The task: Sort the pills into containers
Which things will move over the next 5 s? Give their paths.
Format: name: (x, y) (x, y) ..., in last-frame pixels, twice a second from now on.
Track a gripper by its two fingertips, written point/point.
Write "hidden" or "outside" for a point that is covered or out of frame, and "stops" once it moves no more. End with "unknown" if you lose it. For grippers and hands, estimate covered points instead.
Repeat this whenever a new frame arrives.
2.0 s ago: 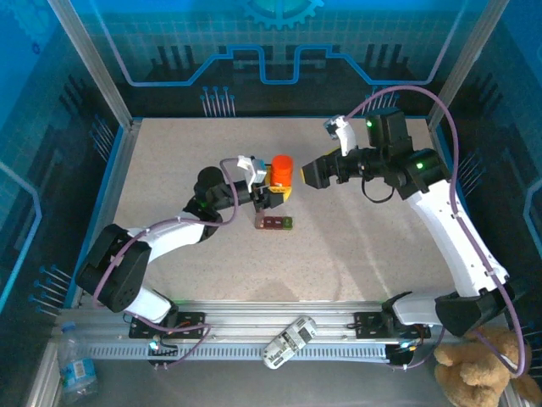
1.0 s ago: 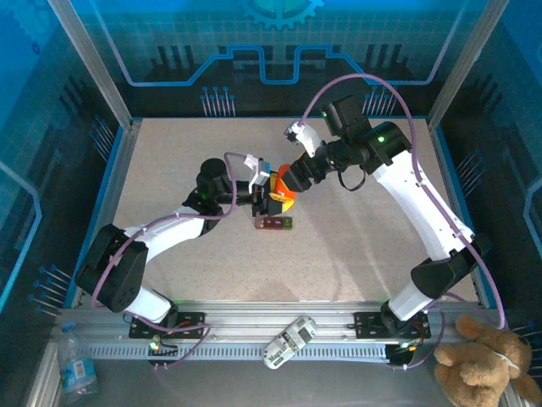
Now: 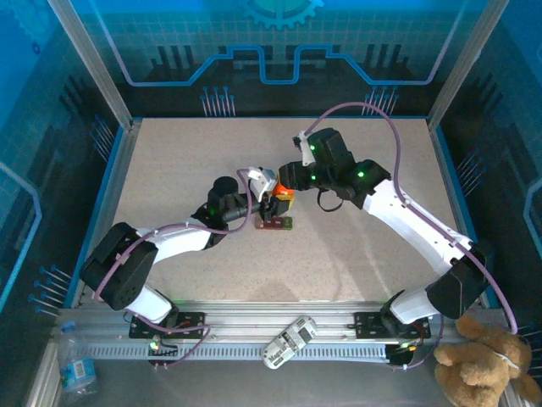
robot's left gripper: (285, 185)/(293, 196) (285, 176)/(292, 189) (291, 185)/(293, 198) (293, 188)/(293, 201) (292, 188)/(293, 201) (284, 186)/(292, 197) (283, 175)/(293, 187) (295, 177)/(298, 191) (296, 183)/(299, 197) stops
robot's right gripper: (282, 175)/(294, 173) (302, 163)/(324, 159) (287, 176)/(305, 159) (287, 182)/(301, 167) (287, 180)/(296, 172) (282, 181)/(293, 178) (288, 168)/(307, 167) (292, 174)/(313, 160) (284, 184)/(301, 170) (284, 180)/(301, 167) (286, 176)/(301, 165)

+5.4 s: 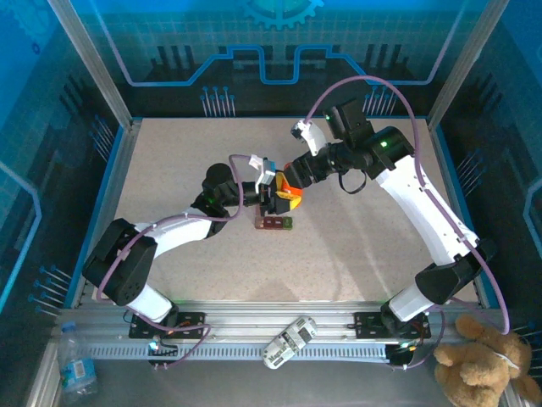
orange pill bottle: (292, 181) (292, 181) (292, 182) (307, 193) (325, 193) (333, 193) (334, 198) stops
robot's left gripper: (297, 184)/(299, 197) (297, 186)/(299, 198) (297, 188)/(298, 200) (288, 188)/(295, 212) (272, 181)/(286, 203) (252, 172)/(274, 190) (245, 172)/(269, 187) (232, 166)/(257, 172) (236, 169)/(255, 175) (250, 177)/(250, 177) (254, 189)/(254, 189)
robot's right gripper: (286, 177)/(300, 167) (288, 176)/(299, 170) (287, 177)/(299, 171) (298, 186)/(310, 182) (326, 178)/(339, 176) (330, 182)/(343, 181) (327, 190)/(344, 189) (318, 175)/(340, 172) (278, 195)/(297, 188) (278, 220)/(297, 213) (279, 224)/(298, 217)

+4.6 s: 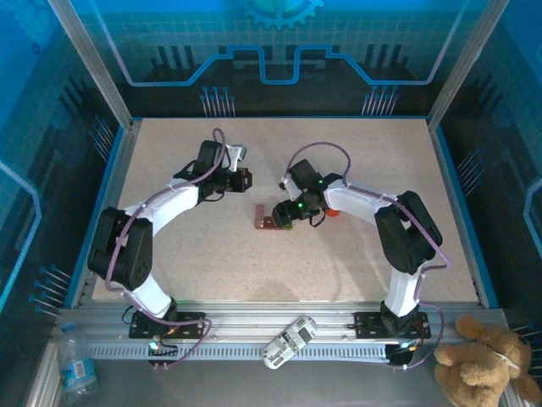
robot's left gripper: (251, 180)/(251, 180) (255, 191)/(255, 191) (260, 197)/(260, 197) (260, 197)/(260, 197) (260, 197)/(260, 197) (259, 198)/(259, 198) (259, 201)/(260, 201) (262, 206)/(262, 206) (259, 218)/(259, 218) (261, 222)/(261, 222) (261, 223)/(261, 223)

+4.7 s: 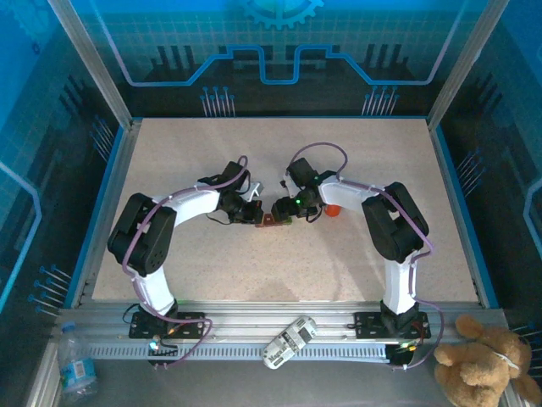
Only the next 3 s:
robot's left gripper: (261, 222)/(261, 222) (261, 223)/(261, 223) (259, 206)/(259, 206) (229, 172)/(241, 173) (191, 176)/(221, 180) (171, 199)/(201, 198) (178, 186)/(206, 186)
robot's right gripper: (278, 218)/(297, 214) (278, 218)/(297, 214) (275, 207)/(295, 204) (311, 166)/(333, 167) (369, 171)/(399, 180) (373, 198)/(402, 205) (357, 193)/(386, 193)

